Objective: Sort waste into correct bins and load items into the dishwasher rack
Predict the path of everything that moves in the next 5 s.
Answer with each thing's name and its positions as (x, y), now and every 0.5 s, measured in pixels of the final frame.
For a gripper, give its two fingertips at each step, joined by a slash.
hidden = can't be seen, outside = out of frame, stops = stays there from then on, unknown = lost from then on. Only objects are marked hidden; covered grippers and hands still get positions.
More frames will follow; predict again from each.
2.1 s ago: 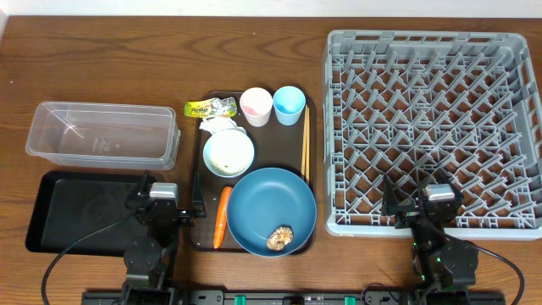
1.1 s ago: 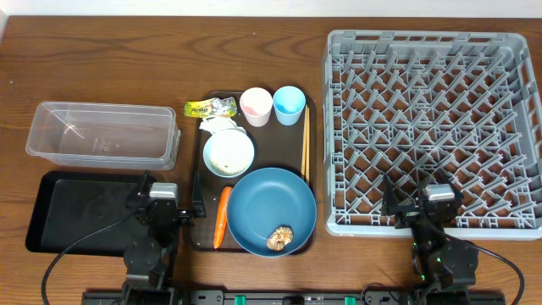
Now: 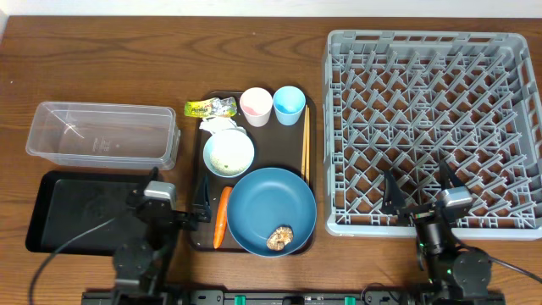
pink cup: (256, 106) (256, 106) (256, 106) (255, 105) (254, 105) (253, 104) (267, 94) (293, 110) (311, 125) (309, 122) (320, 110)
robot's left gripper: (157, 169)/(202, 174) (157, 139)/(205, 140) (192, 106)/(231, 99) (225, 91)/(254, 90) (230, 101)/(244, 101) (238, 104)/(239, 103) (247, 87)/(248, 87) (303, 104)/(303, 105) (307, 113)/(307, 114) (306, 112)/(306, 113) (293, 89)/(298, 102)
robot's right gripper: (388, 170)/(435, 161) (381, 130)/(426, 126) (365, 115)/(405, 117) (372, 122)/(414, 128) (373, 129)/(415, 135) (373, 127)/(415, 133) (369, 114)/(408, 117) (346, 140)/(364, 108) (333, 160)/(338, 109) (314, 143)/(318, 109) (329, 127)/(342, 104)

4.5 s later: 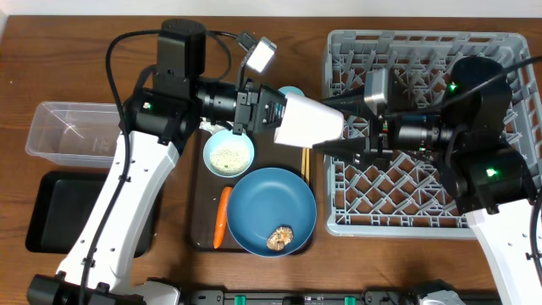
pink cup: (309, 122) (320, 110) (465, 123) (458, 138) (450, 153) (447, 159) (447, 159) (447, 159) (447, 159) hidden hidden
light blue cup: (289, 105) (289, 105) (289, 105) (289, 105) (289, 105) (289, 105) (285, 106) (285, 112) (284, 79) (296, 99) (318, 103)
robot's left gripper: (306, 112)/(306, 113) (293, 89)/(298, 102) (260, 80)/(274, 85) (254, 86)/(270, 88) (244, 97)/(269, 98) (249, 91)/(276, 97) (256, 100)/(271, 103) (271, 106)/(272, 106) (267, 73)/(268, 74) (289, 95)/(289, 95) (290, 97)/(290, 98)
robot's right gripper: (314, 143)/(318, 109) (329, 127)/(342, 104) (460, 133)/(488, 145) (451, 140)/(470, 155) (441, 134)/(473, 163) (426, 108)/(460, 125) (411, 112)/(446, 126) (413, 113)/(449, 128) (375, 124)/(405, 118) (320, 132)/(334, 91) (306, 131)/(313, 102)

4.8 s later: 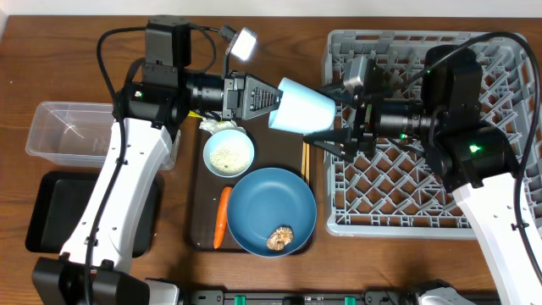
light blue cup: (302, 108) (352, 91) (401, 104) (448, 132) (492, 160) stops
robot's left gripper: (290, 98)/(290, 98) (288, 91)/(292, 98) (283, 85)/(292, 91) (281, 86)/(292, 92) (281, 86)/(292, 91) (238, 117)/(264, 114) (196, 145)/(224, 142) (210, 153)/(238, 154) (202, 145)/(233, 145) (205, 129)/(231, 128) (204, 114)/(228, 113)
robot's right gripper: (306, 135)/(314, 97) (324, 118)/(337, 98) (471, 131)/(496, 143) (501, 151)/(519, 169) (487, 149)/(511, 178) (472, 96)/(499, 118) (390, 101)/(428, 106) (369, 109)/(407, 109) (370, 111)/(407, 110) (370, 115)/(408, 115) (370, 115)/(409, 116)

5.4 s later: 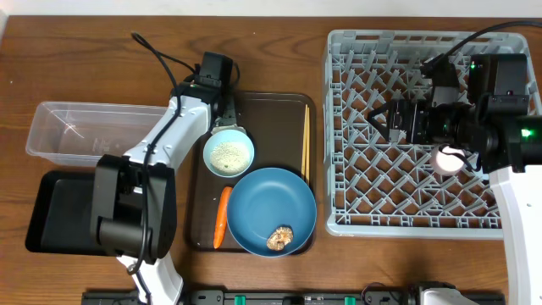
yellow foil wrapper: hidden hidden hidden hidden (207, 94) (145, 119) (145, 138) stops
robot's left gripper: (209, 115)/(220, 114) (217, 122)/(218, 121) (201, 114)/(218, 113) (213, 123)/(215, 123) (187, 110)/(188, 110) (124, 137)/(125, 137) (119, 153)/(139, 135) (156, 103)/(181, 95) (202, 118)/(223, 118) (211, 126)/(223, 126) (214, 110)/(215, 110)

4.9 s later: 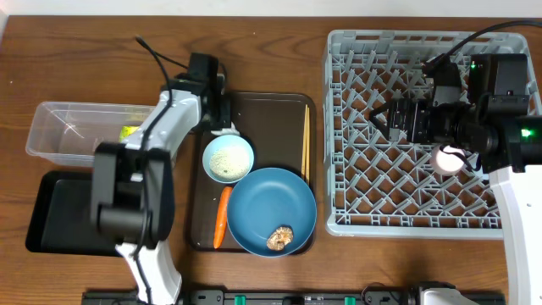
crumpled white napkin: (220, 126) (188, 119) (156, 136) (151, 137) stops
robot's left gripper: (216, 119)/(217, 119) (172, 110)/(173, 110) (120, 126)/(148, 115) (182, 136)/(211, 133) (230, 147)/(250, 148) (245, 155)/(256, 158) (245, 152)/(246, 152) (243, 146)/(244, 146) (170, 137)/(171, 136) (113, 166)/(114, 165) (114, 185)/(114, 184)

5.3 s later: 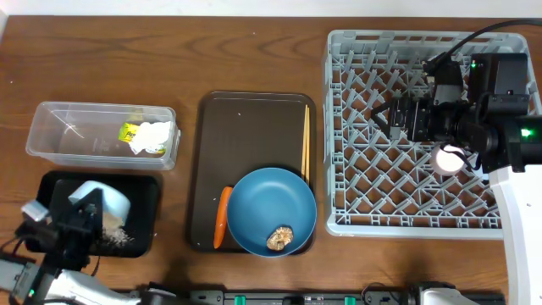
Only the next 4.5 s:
small light blue bowl: (100, 203) (92, 204) (87, 204) (90, 204) (96, 197) (113, 143) (260, 92) (351, 101) (362, 102) (373, 104)
robot's left gripper: (97, 192)/(97, 191) (88, 197)/(88, 197) (88, 198)/(88, 198) (89, 198)/(89, 198) (88, 193)/(88, 193) (120, 137)/(120, 137) (267, 97)/(267, 98) (357, 107)/(357, 108) (378, 107)/(379, 107) (382, 109)/(382, 110)
robot's right gripper: (374, 113)/(415, 114) (374, 113)/(415, 114) (374, 114)/(415, 114) (374, 113)/(415, 114) (374, 113)/(415, 114) (374, 111)/(415, 111) (400, 97)/(442, 108) (423, 97)/(463, 116) (426, 105)/(467, 125) (426, 107)/(467, 128)

